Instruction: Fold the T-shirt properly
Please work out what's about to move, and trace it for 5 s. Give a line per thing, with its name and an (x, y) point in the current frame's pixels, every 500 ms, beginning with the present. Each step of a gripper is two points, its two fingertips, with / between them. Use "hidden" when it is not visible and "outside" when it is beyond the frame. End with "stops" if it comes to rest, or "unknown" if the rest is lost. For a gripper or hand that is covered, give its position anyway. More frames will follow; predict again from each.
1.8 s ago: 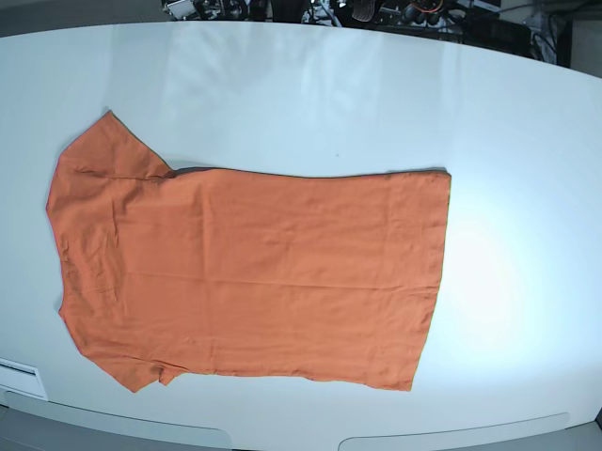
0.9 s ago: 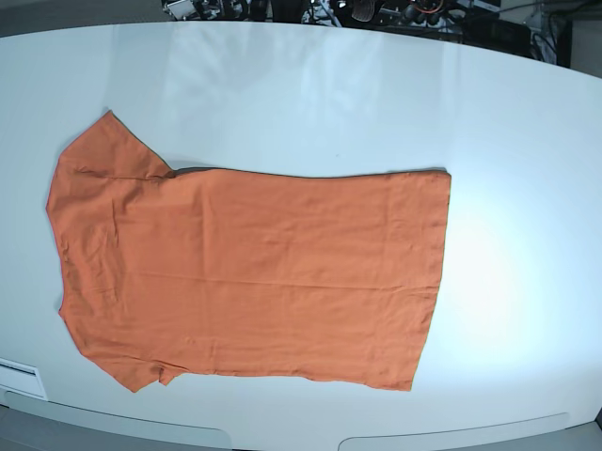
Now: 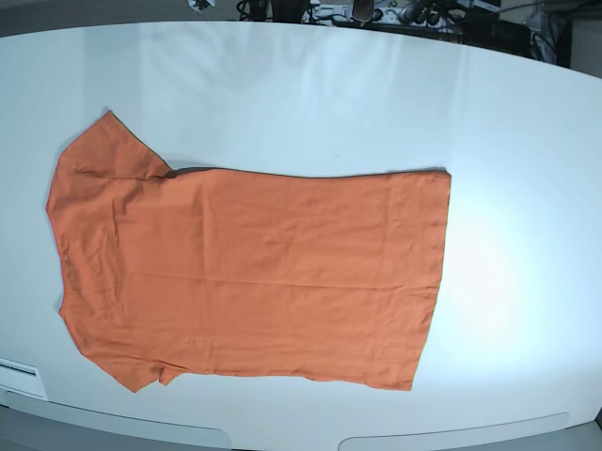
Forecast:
orange T-shirt: (239, 270) (239, 270) (239, 270) (239, 270) (239, 270) (239, 270) (239, 271) (240, 273) (236, 243) (230, 190) (229, 191)
robot's left gripper: outside outside outside (427, 71)/(426, 70) (458, 159)/(446, 128) (433, 185)/(431, 154) (426, 167)/(426, 165) (428, 175)/(428, 173) (429, 170)/(429, 168) (431, 117)/(431, 115) (427, 98)/(427, 96)
robot's right gripper: outside outside outside (127, 88)/(126, 90) (143, 118)/(142, 119) (150, 119)/(148, 120) (142, 121)/(120, 138) (123, 140)/(121, 142) (102, 125)/(100, 127) (96, 58)/(93, 60) (83, 73)/(81, 75)

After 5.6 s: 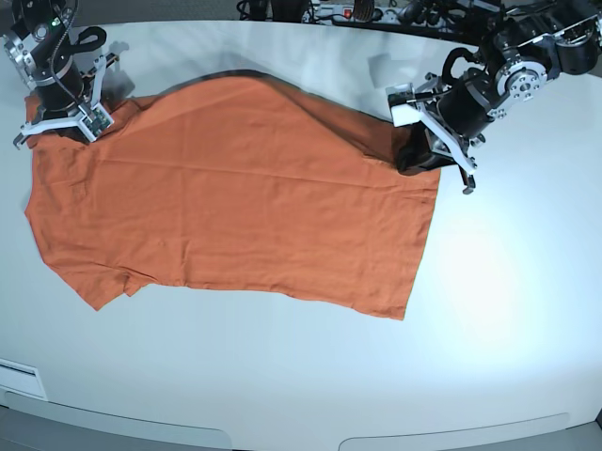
orange T-shirt: (228, 193) (227, 206) (227, 207) (227, 208) (227, 209) (222, 211) (217, 199) (224, 148) (230, 121) (232, 111) (232, 111)
robot's left gripper: (400, 178)/(399, 176) (406, 218)/(406, 217) (398, 218)/(397, 216) (406, 227)/(403, 216) (423, 251)/(422, 251) (382, 193)/(382, 193) (382, 163)/(382, 162) (397, 91)/(397, 90) (399, 87)/(399, 86) (430, 191)/(429, 191) (459, 234)/(459, 233)
robot's right gripper: (93, 139)/(91, 141) (83, 154)/(81, 155) (97, 153)/(95, 155) (89, 161)/(81, 167) (66, 161)/(64, 162) (80, 140)/(79, 141) (80, 123)/(79, 124) (83, 73)/(82, 74) (90, 39)/(89, 40) (69, 72)/(56, 79) (65, 75)/(52, 82)

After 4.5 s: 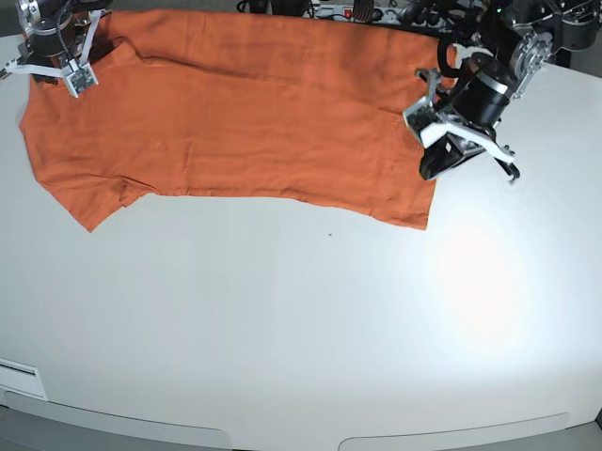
orange T-shirt: (232, 111) (232, 111) (232, 111) (232, 111) (232, 111) (232, 111) (231, 122) (231, 122) (233, 122) (235, 138) (238, 189)
robot's left gripper: (430, 191)/(429, 191) (459, 234)/(459, 233) (462, 217)/(439, 210) (427, 227)/(407, 222) (403, 202)/(402, 201) (401, 200)/(400, 199) (400, 199)/(399, 198) (400, 199)/(399, 198) (399, 198)/(398, 198) (413, 238)/(412, 237) (407, 291)/(406, 290)
robot's right gripper: (69, 72)/(56, 79) (65, 75)/(52, 82) (66, 77)/(53, 84) (65, 86)/(52, 93) (71, 111)/(56, 117) (101, 205)/(78, 212) (85, 230)/(67, 231) (83, 234)/(65, 236) (98, 222)/(94, 222) (86, 243)/(84, 243) (75, 291)/(72, 291)

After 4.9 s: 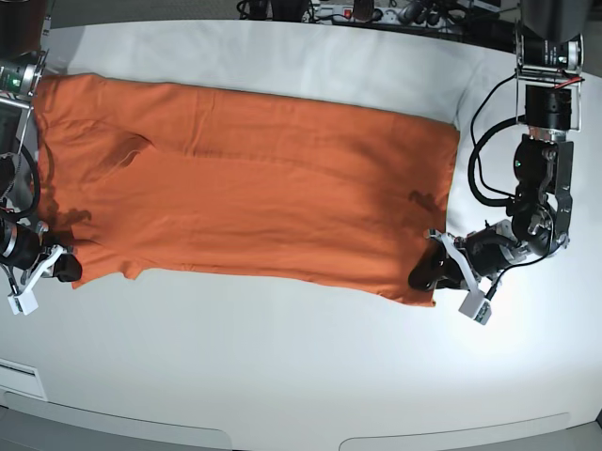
orange T-shirt: (240, 188) (232, 195) (231, 184) (237, 179) (238, 162) (237, 159) (235, 157) (234, 155) (240, 156) stops
robot's left gripper: (415, 287)/(414, 287) (379, 291)/(378, 290) (397, 256)/(396, 255) (420, 252)/(419, 251) (422, 223)/(422, 222) (429, 200)/(429, 199) (437, 198)/(425, 181) (439, 190)/(427, 173) (461, 225)/(448, 210) (519, 207)/(505, 202) (473, 173)/(461, 172)
robot's right gripper: (79, 282)/(77, 282) (88, 295)/(86, 295) (87, 260)/(84, 261) (61, 257)/(59, 258) (71, 224)/(69, 224) (72, 212)/(70, 213) (66, 223)/(57, 227) (86, 204)/(85, 204) (101, 182)/(100, 183) stops

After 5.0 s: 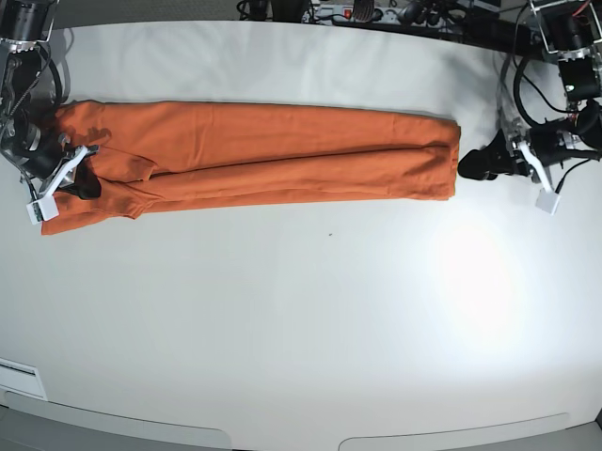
orange T-shirt: (240, 156) (240, 156) (240, 157) (238, 162) (218, 161) (195, 161) (187, 161) (184, 161) (183, 161) (182, 164) (184, 166)
robot's left gripper: (473, 173)/(461, 172) (432, 165)/(420, 160) (430, 176)/(429, 175) (430, 197)/(429, 196) (370, 173)/(368, 170) (271, 172)/(269, 168) (242, 195)/(235, 188) (240, 194)/(237, 192) (259, 170)/(258, 170) (273, 180)/(273, 180) (277, 184)/(277, 184)
robot's right gripper: (102, 185)/(101, 185) (102, 185)/(101, 185) (102, 184)/(101, 184) (102, 183)/(101, 184) (102, 183)/(101, 184) (102, 183)/(101, 184) (102, 183)/(101, 184) (102, 183)/(101, 183) (102, 185)/(101, 185) (39, 235)/(21, 238) (54, 173)/(46, 166)

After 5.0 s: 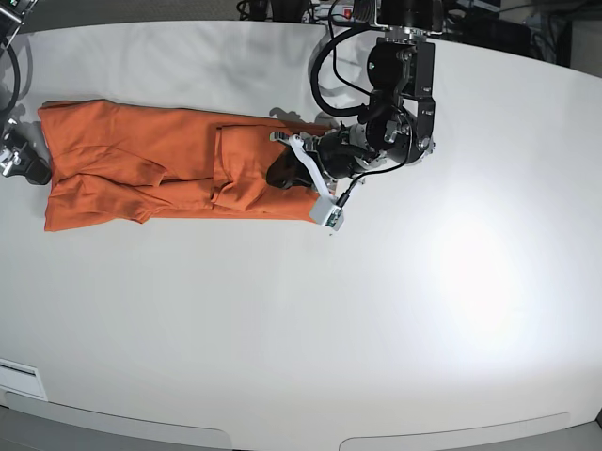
orange T-shirt: (184, 166) (185, 167) (180, 168) (175, 168) (177, 169) (210, 173) (238, 171) (249, 165) stops
robot's left gripper: (277, 184)/(277, 184) (277, 184)/(277, 184) (261, 179)/(261, 178) (265, 190)/(251, 174) (304, 193)/(290, 178) (313, 196)/(299, 181) (323, 196)/(309, 181) (438, 234)/(437, 234) (423, 214)/(422, 213) stops
robot's right gripper: (54, 173)/(46, 166) (93, 172)/(86, 167) (87, 171)/(86, 170) (49, 201)/(46, 202) (123, 197)/(120, 199) (222, 186)/(220, 188) (294, 184)/(280, 195) (315, 199)/(282, 234) (278, 128)/(257, 159) (305, 87)/(282, 119) (293, 111)/(292, 113)

